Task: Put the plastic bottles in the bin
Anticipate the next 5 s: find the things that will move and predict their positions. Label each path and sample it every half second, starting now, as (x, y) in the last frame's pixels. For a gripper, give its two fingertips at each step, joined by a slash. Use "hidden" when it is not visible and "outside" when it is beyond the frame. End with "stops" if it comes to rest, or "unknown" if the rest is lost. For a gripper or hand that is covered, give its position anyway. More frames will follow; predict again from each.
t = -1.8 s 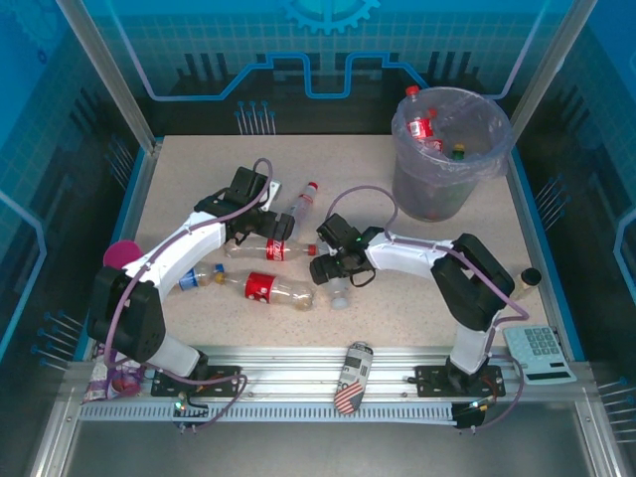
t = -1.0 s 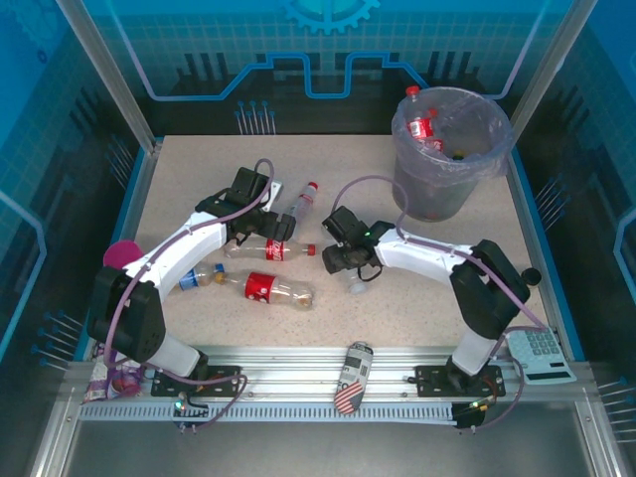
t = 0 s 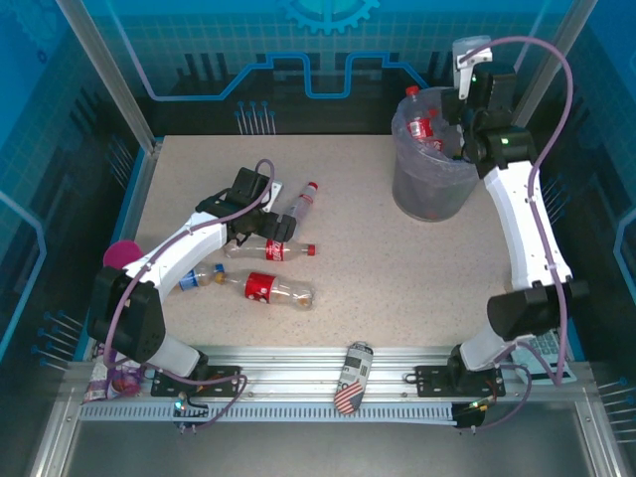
clear unlabelled plastic bottle: (467, 92) (465, 107) (458, 127) (456, 136) stops
frosted bottle with red cap and thin red band: (299, 210) (299, 210) (299, 210) (299, 210) (299, 210) (299, 210) (299, 210) (299, 210) (300, 209) (305, 208) (325, 216)
robot's left gripper: (255, 216)/(287, 227) (255, 216)/(287, 227) (256, 216)/(288, 228) (256, 216)/(288, 228) (256, 216)/(288, 228) (262, 220)/(293, 232) (286, 209)/(316, 222) (286, 224)/(311, 234) (289, 230)/(308, 238) (292, 225)/(308, 231) (312, 225)/(328, 235)
robot's right gripper: (453, 93)/(483, 89) (458, 111)/(483, 107) (452, 126)/(482, 122) (449, 126)/(485, 121) (448, 116)/(488, 112) (413, 159)/(453, 152) (402, 226)/(436, 228) (394, 226)/(426, 229) (396, 231)/(428, 234) (393, 233)/(424, 235) (358, 222)/(386, 224)

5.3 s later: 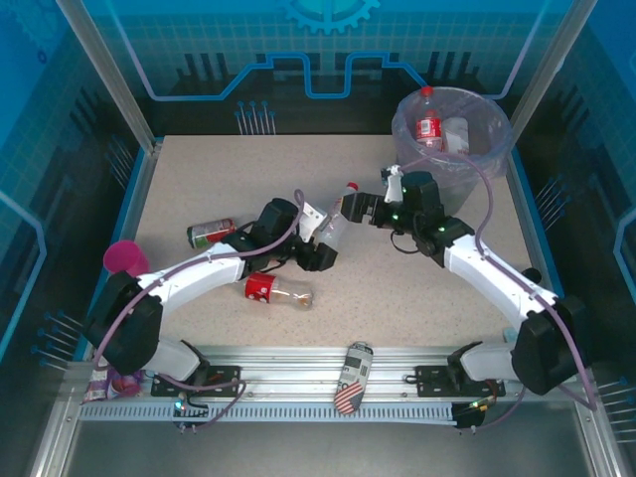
frosted bottle with red cap and thin red band: (337, 221) (348, 213) (350, 204) (420, 125) (469, 100) (461, 119) (453, 136) (451, 138) stops
Coca-Cola bottle with red cap: hidden hidden hidden (268, 249) (268, 249) (268, 249) (268, 249) (268, 249) (268, 249) (268, 247) (272, 233)
green-and-red-label bottle with white cap: (226, 230) (226, 230) (226, 230) (226, 230) (226, 230) (226, 230) (226, 230) (226, 230) (226, 230) (225, 228) (222, 214)
robot's left gripper: (321, 244)/(336, 255) (332, 242)/(346, 255) (327, 235)/(349, 252) (288, 244)/(320, 249) (266, 262)/(300, 261) (255, 272)/(289, 270) (246, 277)/(280, 271) (246, 290)/(278, 280) (251, 287)/(280, 272) (252, 288)/(279, 271) (255, 292)/(281, 276)
robot's right gripper: (343, 203)/(369, 207) (337, 203)/(360, 212) (344, 196)/(358, 200) (406, 106)/(424, 105) (469, 79)/(488, 79) (460, 105)/(478, 103) (444, 125)/(469, 120) (442, 120)/(475, 117) (436, 136)/(470, 137) (402, 191)/(429, 192) (390, 212)/(416, 214)

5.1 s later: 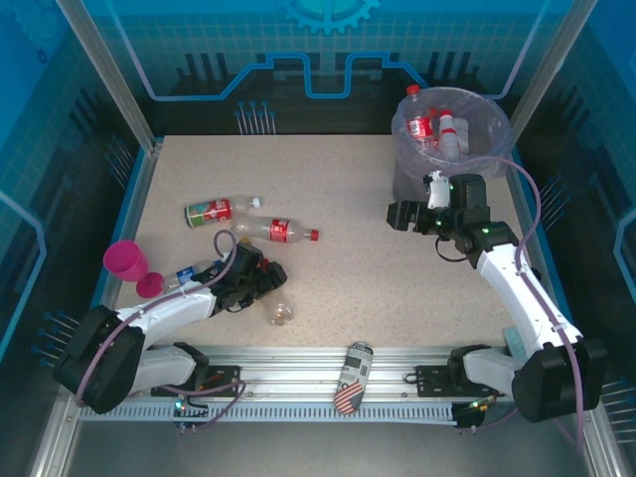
red-label bottle with yellow cap: (265, 284) (274, 274) (294, 256) (312, 248) (319, 246) (373, 187) (439, 115) (467, 92) (466, 106) (464, 114) (466, 117)
robot's left gripper: (257, 291)/(280, 277) (262, 280)/(281, 272) (291, 260)/(308, 262) (313, 249)/(328, 256) (313, 246)/(332, 254) (291, 244)/(316, 253) (270, 261)/(300, 257) (262, 265)/(292, 256) (260, 265)/(289, 254) (259, 269)/(289, 258) (258, 264)/(288, 251)
robot's right gripper: (389, 212)/(415, 214) (377, 212)/(402, 214) (334, 213)/(354, 218) (309, 222)/(329, 228) (310, 222)/(323, 226) (340, 170)/(359, 170) (442, 70)/(474, 67) (456, 77)/(484, 72) (453, 89)/(479, 84) (443, 110)/(475, 104) (446, 100)/(486, 94)

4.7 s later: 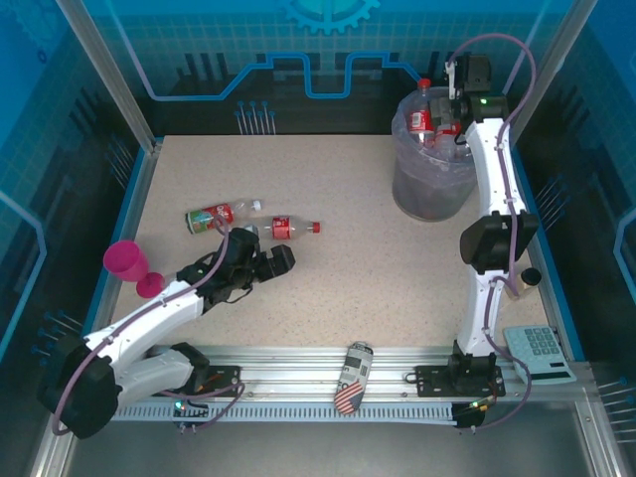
Coca-Cola bottle with red cap: (274, 228) (274, 228) (274, 228) (274, 231) (274, 235) (272, 242) (290, 237) (314, 237) (327, 241) (351, 203) (377, 155)
robot's left gripper: (259, 269)/(288, 258) (259, 262)/(288, 250) (251, 255)/(277, 234) (254, 246)/(272, 218) (255, 249)/(265, 223) (258, 249)/(266, 230) (279, 235)/(293, 221) (317, 224)/(328, 228) (335, 227)/(343, 234) (339, 225)/(347, 232) (329, 211)/(346, 225)
robot's right gripper: (439, 112)/(476, 106) (459, 89)/(498, 85) (427, 132)/(460, 132) (425, 170)/(456, 169) (422, 178)/(452, 177) (420, 189)/(450, 188) (385, 221)/(412, 215) (366, 217)/(391, 217) (341, 209)/(364, 212) (328, 204)/(342, 206) (331, 187)/(344, 188)

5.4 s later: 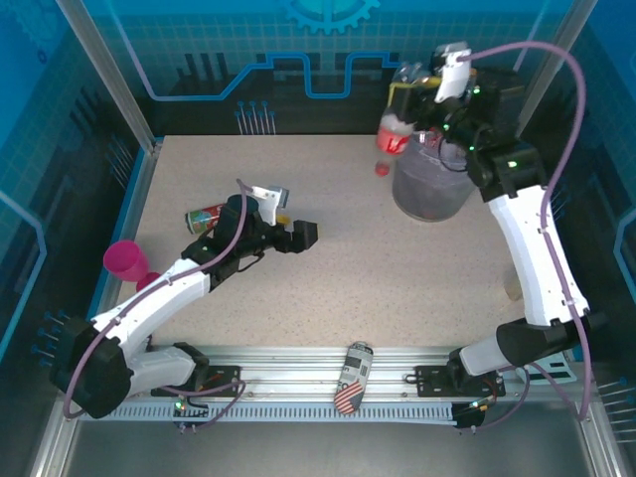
Coca-Cola bottle with red cap: (399, 116) (473, 76) (462, 107) (453, 123) stops
green-and-red-label bottle with white cap: (223, 215) (223, 215) (223, 215) (223, 215) (223, 215) (223, 215) (223, 215) (222, 213) (219, 213) (220, 217) (251, 218)
robot's left gripper: (289, 221)/(317, 227) (263, 237)/(295, 237) (254, 240)/(288, 238) (254, 240)/(287, 237) (254, 241)/(287, 237) (246, 243)/(279, 234) (211, 244)/(237, 220) (203, 240)/(215, 210) (203, 233)/(211, 205) (204, 229)/(211, 210) (240, 218)/(252, 203)
robot's right gripper: (395, 90)/(415, 85) (465, 35)/(493, 32) (450, 78)/(473, 74) (436, 99)/(457, 95) (426, 105)/(457, 100) (438, 88)/(476, 83) (426, 142)/(461, 140) (418, 187)/(449, 187) (417, 199)/(448, 199) (416, 202)/(447, 202) (414, 202)/(443, 202)

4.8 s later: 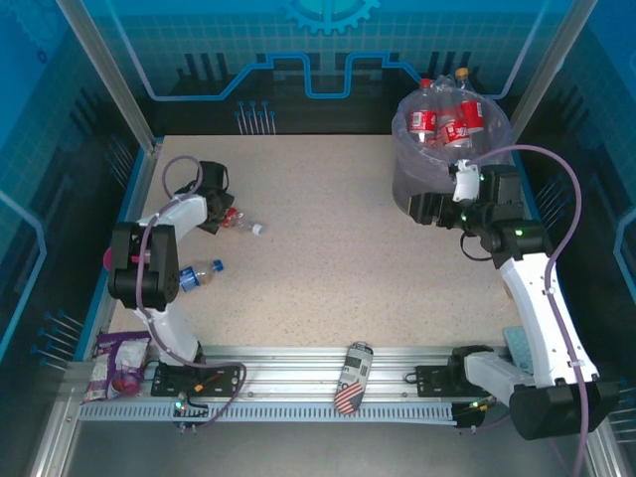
green-and-red-label bottle with white cap: (226, 216) (289, 222) (313, 228) (326, 240) (337, 233) (359, 197) (396, 164) (440, 133) (485, 102) (478, 114) (470, 125)
robot's left gripper: (212, 223)/(222, 205) (287, 215)/(299, 207) (318, 218)/(326, 217) (333, 229)/(340, 232) (341, 226)/(348, 231) (333, 221)/(351, 231) (270, 225)/(301, 222) (221, 256)/(254, 242) (210, 262)/(244, 247) stops
robot's right gripper: (414, 202)/(443, 202) (389, 215)/(412, 216) (357, 229)/(376, 232) (343, 213)/(360, 217) (333, 206)/(346, 211) (338, 195)/(350, 198) (461, 85)/(485, 89) (502, 65)/(530, 66) (485, 68)/(512, 66) (466, 85)/(491, 82) (455, 108)/(477, 107)

